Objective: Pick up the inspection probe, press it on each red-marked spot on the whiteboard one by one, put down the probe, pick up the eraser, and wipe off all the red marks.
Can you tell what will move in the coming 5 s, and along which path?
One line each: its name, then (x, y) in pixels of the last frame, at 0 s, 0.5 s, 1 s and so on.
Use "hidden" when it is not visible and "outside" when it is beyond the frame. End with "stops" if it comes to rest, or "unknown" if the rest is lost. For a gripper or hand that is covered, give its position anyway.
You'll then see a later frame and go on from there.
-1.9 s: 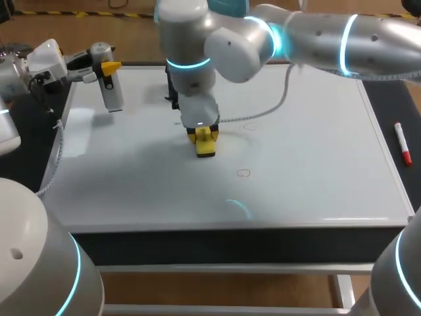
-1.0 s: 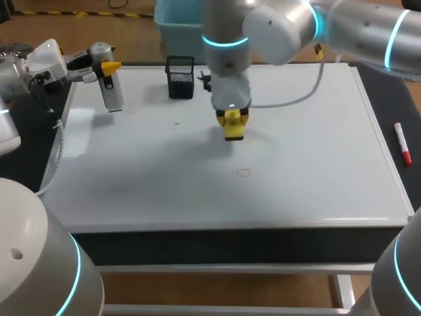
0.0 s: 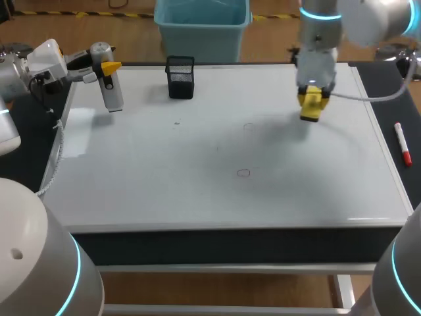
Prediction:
yellow whiteboard eraser: (314, 104) (335, 101) (341, 100) stops
silver inspection probe: (108, 78) (108, 78) (108, 78) (120, 79) (150, 82) (193, 91) (226, 95) (243, 96) (249, 96) stops
robot's left gripper: (112, 55) (112, 55) (112, 55) (112, 55) (157, 62) (204, 70) (239, 77) (255, 77) (260, 76) (262, 78) (263, 80)
robot's right gripper: (313, 104) (338, 101) (343, 100) stops

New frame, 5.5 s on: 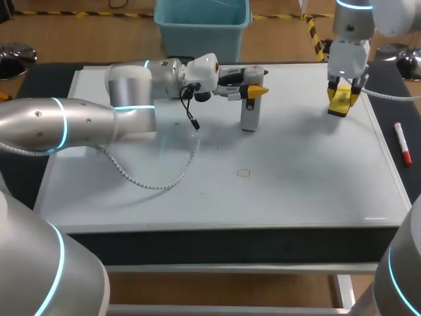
yellow whiteboard eraser: (341, 100) (341, 100) (341, 100) (341, 100) (341, 100) (337, 101) (317, 103) (277, 109) (253, 114) (248, 120) (245, 124)
silver inspection probe: (252, 98) (248, 93) (218, 79) (175, 79) (144, 84) (136, 86) stops
robot's left gripper: (263, 80) (259, 75) (228, 60) (183, 58) (148, 61) (141, 64) stops
robot's right gripper: (343, 100) (343, 100) (343, 100) (343, 100) (343, 100) (343, 100) (323, 103) (274, 109) (253, 113) (248, 119) (246, 124)

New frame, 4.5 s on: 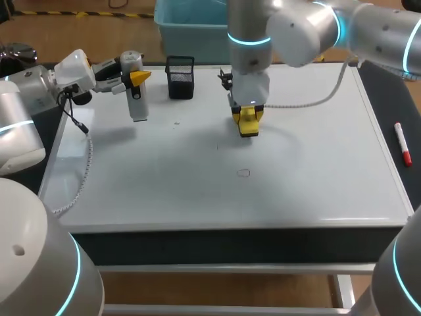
yellow whiteboard eraser: (248, 120) (245, 124) (251, 125) (263, 124) (282, 120) (324, 101) (339, 96) (341, 97) stops
silver inspection probe: (136, 86) (136, 86) (136, 86) (136, 86) (136, 86) (136, 86) (136, 86) (140, 89) (145, 92) (171, 107) (216, 123)
robot's left gripper: (141, 64) (141, 64) (141, 64) (141, 64) (141, 64) (141, 64) (141, 64) (141, 64) (142, 64) (177, 88) (230, 110)
robot's right gripper: (248, 119) (246, 124) (250, 126) (264, 124) (283, 119) (325, 101) (340, 97) (344, 98) stops

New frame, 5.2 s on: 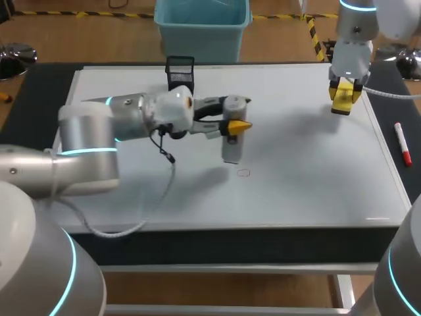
silver inspection probe: (234, 130) (246, 137) (250, 142) (250, 143) (249, 144) (248, 144) (248, 144) (239, 135) (206, 123) (167, 114) (146, 106)
robot's left gripper: (244, 110) (263, 119) (263, 123) (263, 124) (263, 126) (261, 127) (261, 127) (257, 120) (216, 103) (170, 90) (151, 82)

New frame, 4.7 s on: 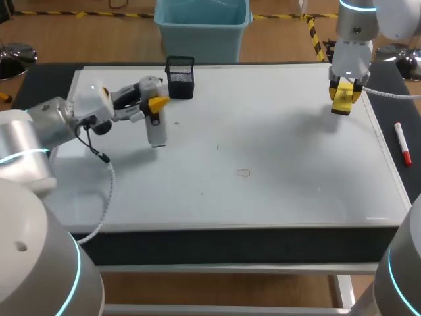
yellow whiteboard eraser: (343, 97) (343, 97) (332, 98) (298, 120) (264, 143) (244, 159) (238, 167) (237, 169) (241, 170) (250, 170) (264, 166)
silver inspection probe: (154, 112) (141, 101) stops
robot's left gripper: (160, 89) (147, 78) stops
robot's right gripper: (344, 98) (344, 98) (333, 99) (291, 124) (261, 145) (242, 158) (239, 166) (237, 168) (239, 170) (250, 169) (265, 167)

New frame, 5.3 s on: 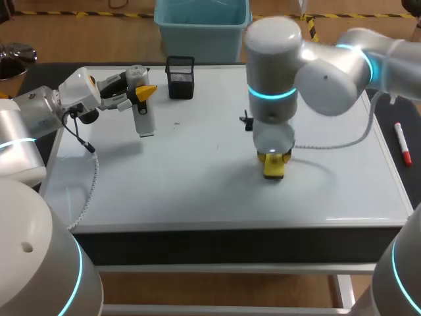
yellow whiteboard eraser: (274, 161) (281, 136) (287, 116) (283, 110) (275, 96) (268, 88) (263, 85) (265, 87) stops
robot's right gripper: (275, 160) (282, 123) (288, 117) (287, 111) (275, 95) (269, 83) (264, 85) (266, 87) (267, 87) (273, 85) (293, 74)

